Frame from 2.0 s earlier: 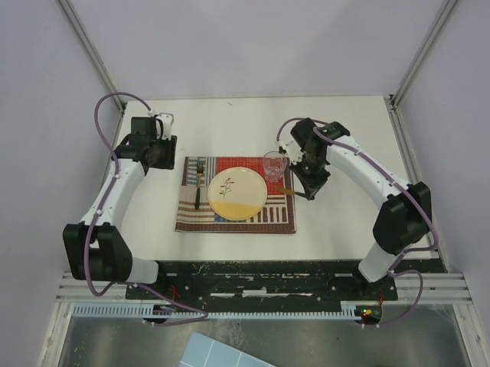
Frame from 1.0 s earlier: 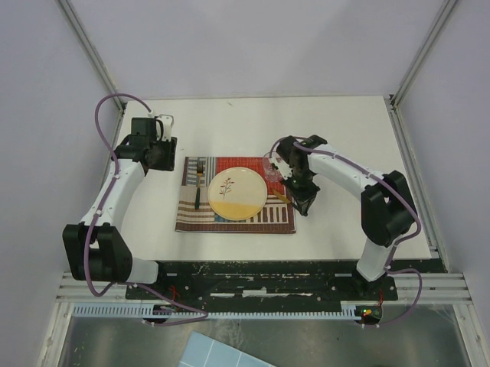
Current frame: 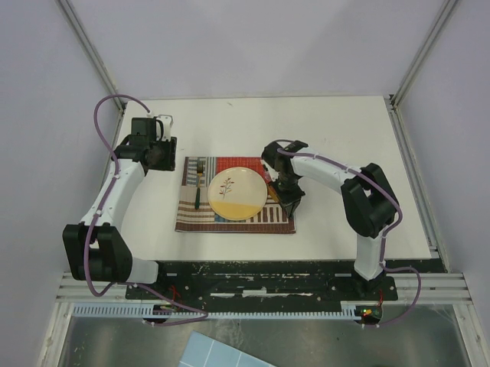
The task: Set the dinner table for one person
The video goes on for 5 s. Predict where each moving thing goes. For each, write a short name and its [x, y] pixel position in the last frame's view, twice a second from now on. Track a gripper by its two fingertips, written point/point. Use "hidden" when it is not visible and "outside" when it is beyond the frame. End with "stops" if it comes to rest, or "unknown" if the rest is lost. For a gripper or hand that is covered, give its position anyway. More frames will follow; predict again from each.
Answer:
robot's left gripper: [162, 163]/[174, 165] [166, 164]/[178, 165] [169, 166]/[180, 167] [171, 167]/[182, 168] [171, 167]/[182, 169] [170, 167]/[182, 168] [171, 164]/[183, 165] [179, 173]/[191, 175] [187, 182]/[199, 185] [191, 187]/[202, 190] [192, 187]/[202, 189]
robot's right gripper: [289, 215]/[289, 215] [285, 213]/[285, 213] [291, 224]/[291, 224] [279, 216]/[279, 216] [276, 207]/[277, 206] [280, 195]/[284, 193] [303, 188]/[311, 186] [344, 152]/[350, 151] [346, 162]/[352, 160] [357, 161]/[362, 160] [357, 161]/[363, 160]

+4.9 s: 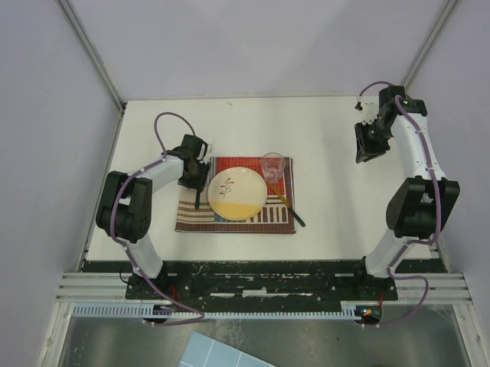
gold fork with dark green handle: [198, 184] [199, 184] [199, 186] [198, 188] [198, 188] [199, 188] [198, 193] stops
robot's left gripper: [191, 186]/[201, 189] [195, 188]/[202, 189] [199, 190]/[199, 190] [194, 194]/[195, 194] [196, 196]/[196, 196] [198, 193]/[199, 193] [198, 202]/[199, 202] [198, 202]/[198, 202] [197, 201]/[198, 201] [194, 197]/[201, 198] [189, 170]/[197, 171]
robot's right gripper: [357, 161]/[363, 160] [358, 160]/[363, 160] [357, 159]/[362, 158] [357, 157]/[362, 157] [355, 160]/[360, 160] [356, 164]/[361, 163] [356, 164]/[360, 163] [355, 163]/[360, 163] [354, 163]/[359, 163] [353, 164]/[359, 163] [344, 173]/[349, 174]

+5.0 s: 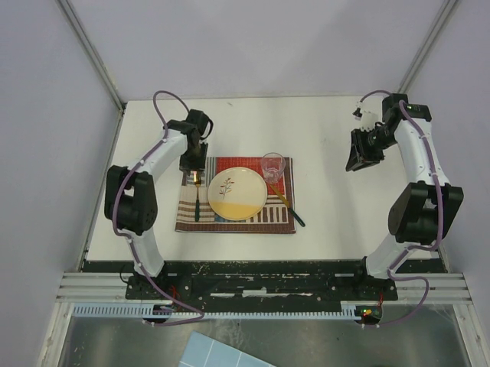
robot's left gripper: [190, 174]/[198, 175] [163, 148]/[172, 147] [160, 149]/[169, 149] [155, 155]/[164, 155] [153, 157]/[162, 156] [153, 157]/[162, 156] [149, 162]/[158, 161] [144, 163]/[153, 162] stops
robot's right gripper: [346, 169]/[351, 169] [328, 209]/[334, 207] [307, 212]/[312, 209] [288, 212]/[293, 208] [297, 214]/[302, 211] [303, 211]/[310, 207] [298, 216]/[305, 211] [286, 218]/[292, 213] stops

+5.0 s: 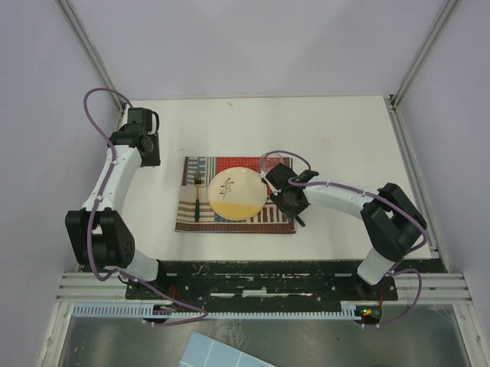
robot's right gripper: [290, 218]/[296, 213] [288, 217]/[293, 212] [288, 215]/[293, 211] [290, 218]/[295, 214] [292, 219]/[297, 216] [295, 217]/[295, 217] [298, 214]/[298, 214] [291, 221]/[291, 221] [287, 222]/[287, 222] [289, 223]/[289, 223] [285, 217]/[285, 217]

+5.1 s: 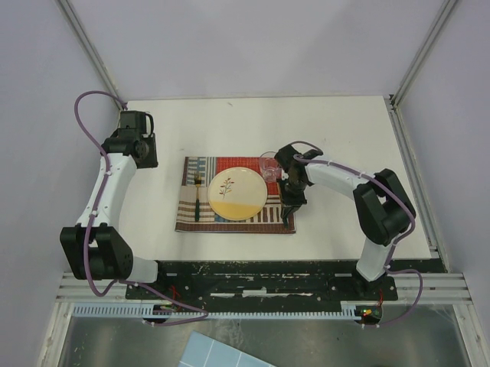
robot's left gripper: [142, 165]/[150, 164] [142, 165]/[151, 164] [142, 167]/[151, 166] [142, 167]/[151, 167] [143, 167]/[152, 167] [143, 167]/[152, 167] [143, 167]/[152, 167] [143, 167]/[152, 166] [142, 160]/[151, 159] [175, 180]/[183, 182] [176, 174]/[187, 178]
robot's right gripper: [285, 216]/[285, 216] [284, 214]/[284, 214] [284, 211]/[284, 211] [285, 211]/[285, 211] [286, 211]/[286, 211] [285, 210]/[285, 210] [283, 210]/[287, 210] [287, 209]/[291, 209] [299, 183]/[303, 182] [302, 158]/[305, 156] [303, 159]/[305, 158]

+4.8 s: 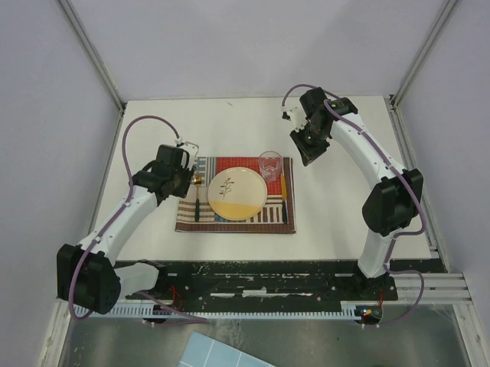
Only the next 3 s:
robot's left gripper: [173, 185]/[184, 189] [176, 165]/[188, 169] [165, 156]/[189, 164] [161, 154]/[187, 163] stops
robot's right gripper: [304, 164]/[307, 162] [302, 160]/[305, 158] [295, 157]/[302, 152] [293, 167]/[310, 150] [288, 164]/[303, 145] [287, 164]/[303, 145] [282, 166]/[297, 146]

